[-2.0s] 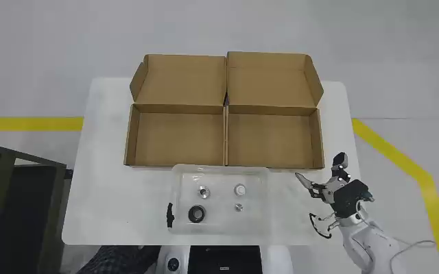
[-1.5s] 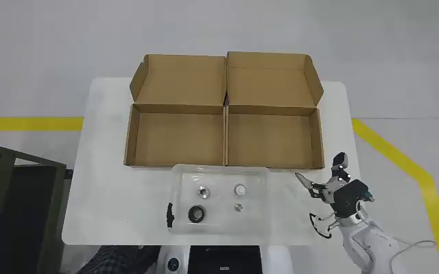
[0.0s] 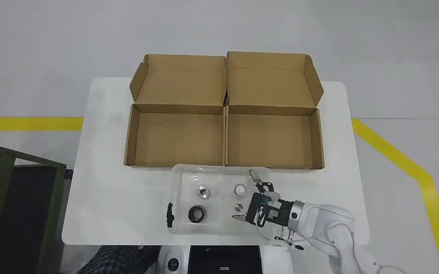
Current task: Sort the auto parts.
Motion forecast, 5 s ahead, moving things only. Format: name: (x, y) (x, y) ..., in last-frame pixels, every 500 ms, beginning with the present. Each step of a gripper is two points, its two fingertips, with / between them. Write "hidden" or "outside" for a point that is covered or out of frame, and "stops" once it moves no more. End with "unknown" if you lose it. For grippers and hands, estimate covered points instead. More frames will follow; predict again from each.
white spray bottle: (239, 190) (239, 190) (239, 190) (238, 190) (234, 192) (238, 182) (273, 155) (277, 145) (257, 134) (251, 123) (246, 126)
robot's right gripper: (232, 219)/(248, 172) (230, 214)/(245, 173) (230, 204)/(240, 176) (230, 196)/(235, 184) (221, 199)/(226, 184) (231, 189)/(236, 172) (272, 155)/(277, 141) (275, 148)/(280, 135) (250, 136)/(259, 126) (244, 123)/(253, 115) (239, 127)/(248, 118)

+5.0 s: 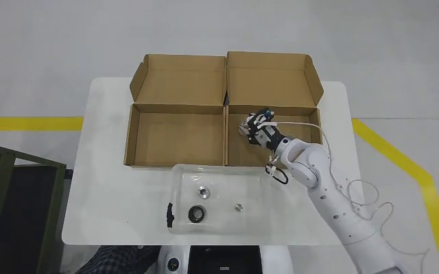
small yellowish bottle with silver cap: (239, 208) (239, 208) (239, 208) (239, 208) hidden hidden hidden hidden hidden (246, 193) (254, 176)
robot's right gripper: (239, 127)/(248, 118) (235, 146)/(263, 114) (227, 202)/(246, 156) (233, 222)/(247, 175) (236, 222)/(248, 181) (235, 226)/(244, 188) (234, 217)/(239, 196) (232, 209)/(233, 204) (215, 208)/(217, 202) (241, 196)/(242, 189) (257, 182)/(258, 175)

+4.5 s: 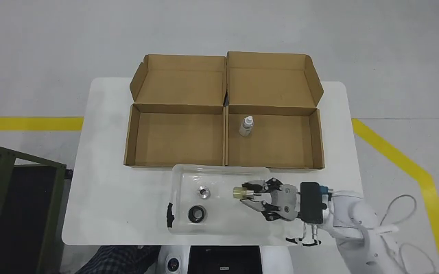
small yellowish bottle with silver cap: (246, 193) (254, 176) (263, 158) (270, 142) (270, 135) (270, 134) hidden hidden (263, 136) stops
robot's right gripper: (241, 196)/(242, 189) (257, 182)/(258, 175) (256, 158)/(259, 152) (262, 140)/(265, 136) (264, 133)/(267, 130) (264, 136)/(267, 133) (254, 142)/(265, 129) (249, 147)/(262, 129) (227, 179)/(235, 155) (211, 196)/(216, 172) (206, 202)/(209, 178)

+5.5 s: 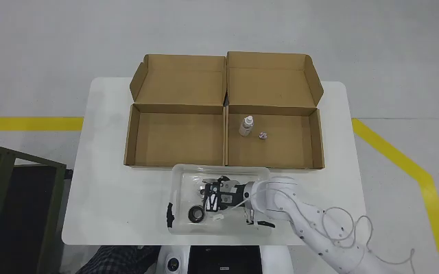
silver metal bushing: (204, 192) (204, 192) (204, 192) (202, 190) (206, 180) (217, 153) (224, 144) (224, 144) hidden hidden hidden
robot's right gripper: (203, 202)/(206, 180) (200, 202)/(202, 181) (200, 197)/(202, 184) (197, 199)/(199, 185) (200, 188)/(203, 173) (211, 158)/(215, 143) (217, 151)/(221, 137) (217, 151)/(221, 137) (214, 151)/(218, 137) (202, 135)/(209, 124) (203, 125)/(211, 116)

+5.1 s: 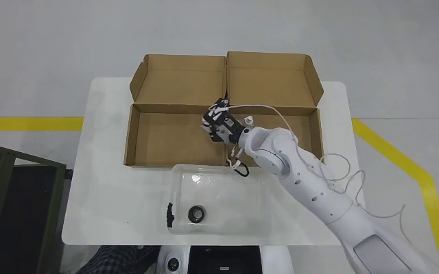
black cylindrical part: (197, 214) (197, 214) (197, 214) (197, 214) (197, 214) (197, 214) (197, 214) (197, 214) (195, 213) (192, 209) (194, 199)
robot's right gripper: (202, 126)/(210, 117) (201, 129)/(208, 120) (197, 131)/(208, 118) (182, 145)/(193, 124) (184, 181)/(193, 150) (193, 218)/(199, 176) (201, 225)/(205, 186) (201, 229)/(202, 190) (195, 227)/(194, 195) (190, 222)/(188, 201) (190, 216)/(189, 194)

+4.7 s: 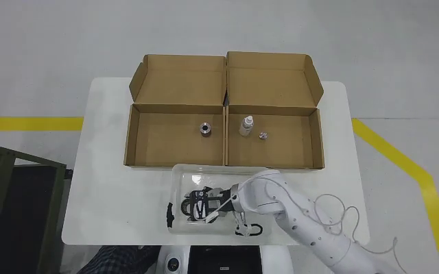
black cylindrical part: (191, 207) (196, 193) (202, 180) (208, 168) (209, 153) (206, 139) (204, 135) (201, 141) (201, 142) (201, 142) hidden
robot's right gripper: (189, 219)/(188, 198) (191, 210)/(191, 187) (198, 193)/(200, 169) (205, 178)/(208, 156) (205, 167)/(210, 146) (197, 145)/(207, 129) (196, 144)/(206, 128) (194, 149)/(203, 134) (195, 152)/(204, 137) (196, 155)/(205, 138) (190, 161)/(204, 133)

